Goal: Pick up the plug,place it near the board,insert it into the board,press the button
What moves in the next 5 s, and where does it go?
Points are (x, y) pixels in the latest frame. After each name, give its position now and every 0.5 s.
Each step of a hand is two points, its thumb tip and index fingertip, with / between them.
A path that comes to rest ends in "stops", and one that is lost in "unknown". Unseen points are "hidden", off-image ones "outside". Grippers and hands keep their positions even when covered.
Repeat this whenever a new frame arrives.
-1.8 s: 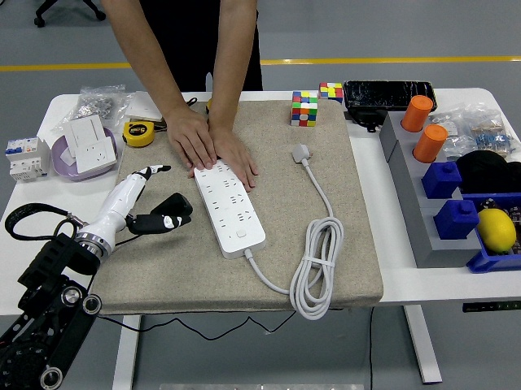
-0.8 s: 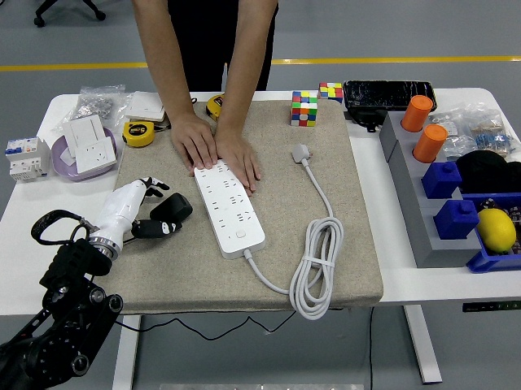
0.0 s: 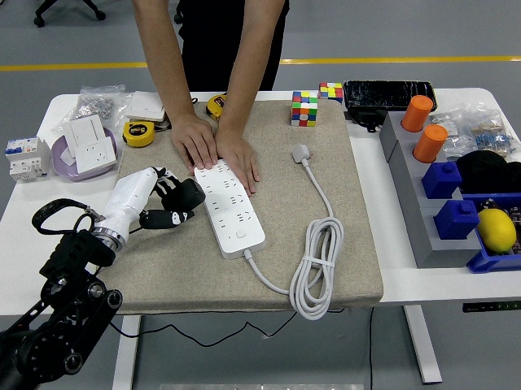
black power adapter plug: (184, 197) (194, 198) (200, 200) (199, 202) (197, 203) (198, 204) (203, 203) (203, 203) (201, 204) stops
white and black robot hand: (193, 214)/(181, 186) (200, 215)/(191, 186) (205, 216)/(199, 187) (205, 219)/(199, 189) (203, 221)/(198, 190) (205, 222)/(201, 190) (208, 219)/(206, 188) (208, 219)/(206, 188) (205, 220)/(204, 189) (205, 223)/(204, 191) (207, 225)/(211, 186)

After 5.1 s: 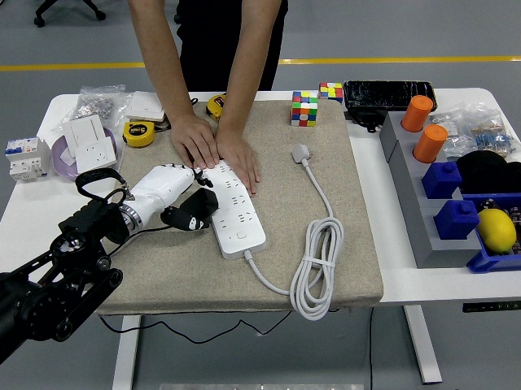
white and black robot hand: (208, 225)/(212, 185) (218, 199)/(205, 161) (221, 188)/(198, 157) (223, 202)/(200, 182) (238, 213)/(215, 190) (253, 220)/(230, 192) (257, 217)/(234, 182) (240, 220)/(216, 187) (240, 224)/(215, 191) (249, 227)/(221, 193) (249, 227)/(221, 193)

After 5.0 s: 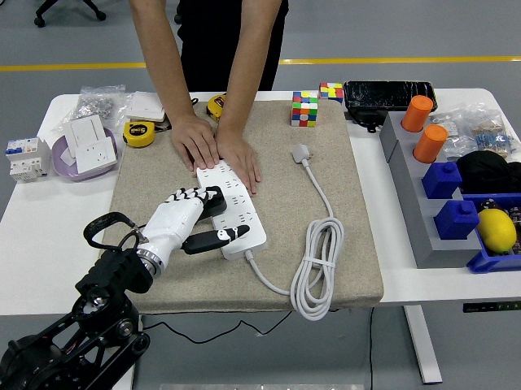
white and black robot hand: (249, 227)/(221, 193) (250, 227)/(221, 192) (258, 216)/(231, 180) (238, 249)/(218, 205) (216, 256)/(223, 216) (227, 260)/(242, 224) (228, 267)/(245, 233) (230, 267)/(247, 232) (247, 259)/(254, 218) (263, 257)/(248, 211) (248, 250)/(234, 210)

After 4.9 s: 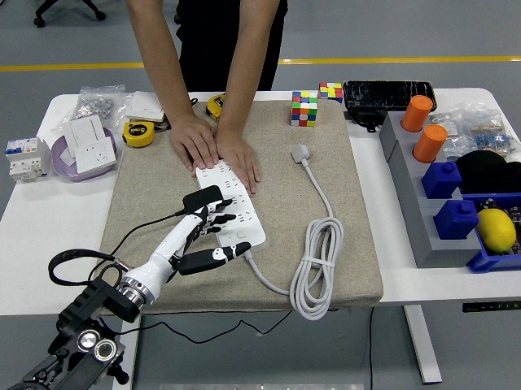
white and black robot hand: (250, 245)/(232, 201) (239, 272)/(243, 249) (243, 266)/(252, 241) (228, 262)/(240, 229) (230, 263)/(242, 226) (229, 268)/(242, 231) (231, 276)/(245, 234) (238, 237)/(250, 196) (250, 201)/(243, 158) (249, 192)/(228, 142) (231, 212)/(216, 164)

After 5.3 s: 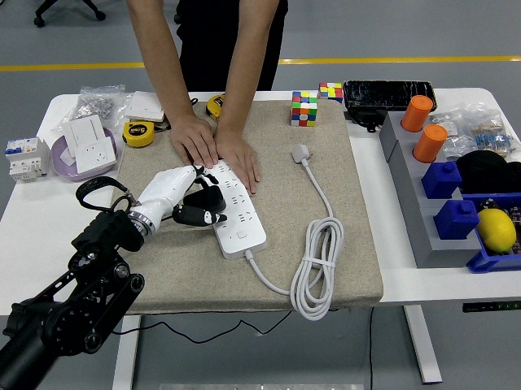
black power adapter plug: (204, 202) (204, 202) (203, 202) (182, 179) (166, 201) (169, 213) (168, 219) stops
white and black robot hand: (226, 218)/(217, 183) (217, 216)/(212, 186) (214, 215)/(209, 186) (195, 193)/(187, 161) (178, 214)/(171, 184) (189, 209)/(178, 178) (174, 180)/(173, 145) (98, 153)/(128, 133) (56, 136)/(87, 137) (69, 132)/(96, 132) (67, 132)/(106, 131)
human hand on the left: (211, 140)/(217, 163) (211, 140)/(217, 163) (211, 140)/(217, 163) (211, 140)/(217, 163) (211, 140)/(217, 163) (211, 140)/(217, 163) (209, 119)/(214, 136) (204, 53)/(206, 59) outside outside outside
human hand on the right: (193, 175)/(251, 196) (193, 175)/(250, 195) (193, 175)/(250, 195) (193, 175)/(250, 195) (193, 175)/(250, 195) (193, 175)/(250, 195) (194, 163)/(254, 187) (237, 100)/(277, 117) outside outside outside

